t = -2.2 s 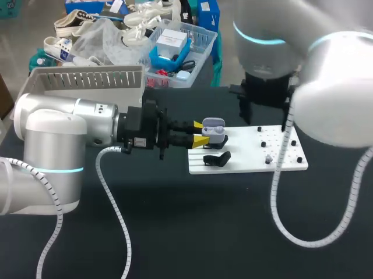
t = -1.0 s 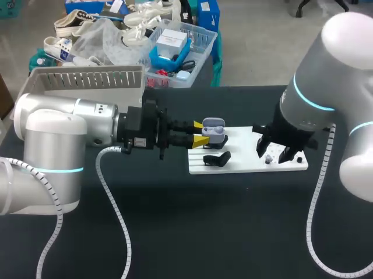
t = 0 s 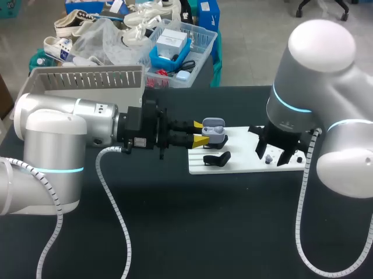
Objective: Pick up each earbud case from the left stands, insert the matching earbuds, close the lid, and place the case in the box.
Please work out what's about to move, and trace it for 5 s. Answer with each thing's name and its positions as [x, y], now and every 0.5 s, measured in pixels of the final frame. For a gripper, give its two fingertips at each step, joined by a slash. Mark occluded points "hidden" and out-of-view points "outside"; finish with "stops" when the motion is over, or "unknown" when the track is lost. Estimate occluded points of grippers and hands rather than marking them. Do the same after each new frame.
robot's right gripper: [264, 158]/[279, 163] [265, 159]/[278, 164] [265, 160]/[276, 164] [267, 160]/[276, 163] [268, 161]/[273, 163] [265, 154]/[271, 156] [274, 141]/[280, 143] [270, 125]/[276, 126] [253, 115]/[259, 114] [230, 113]/[236, 112] [221, 112]/[227, 112]

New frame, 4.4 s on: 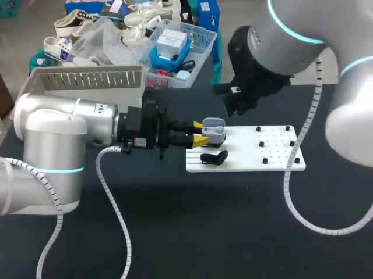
lavender earbud: hidden hidden hidden [221, 112] [216, 118] [213, 121] [212, 123] [211, 124] [210, 124] [210, 127] [209, 130]
robot's right gripper: [232, 113]/[238, 112] [222, 113]/[228, 112] [221, 112]/[228, 111] [218, 116]/[225, 116] [213, 121]/[220, 121] [209, 123]/[215, 123] [208, 126]/[214, 125] [208, 127]/[214, 127] [208, 128]/[214, 127] [203, 128]/[217, 127] [202, 119]/[227, 118]

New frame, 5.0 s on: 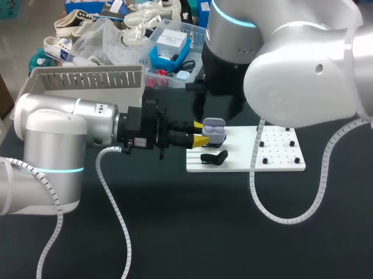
lavender earbud case: [213, 131] [213, 132] [213, 132] [213, 132] [213, 134] [192, 113] [157, 103] [128, 100] [101, 98] [100, 105] hidden
robot's left gripper: [208, 132]/[208, 139] [208, 132]/[208, 139] [208, 132]/[208, 139] [208, 132]/[208, 140] [208, 132]/[208, 139] [189, 111]/[190, 119] [151, 103]/[153, 108] [115, 95]/[119, 99] [94, 101]/[99, 103] [92, 107]/[99, 110] [89, 92]/[109, 102]
robot's right gripper: [202, 119]/[227, 118] [209, 110]/[248, 113] [217, 115]/[255, 119] [219, 120]/[258, 122] [222, 111]/[261, 116] [241, 114]/[278, 124] stops

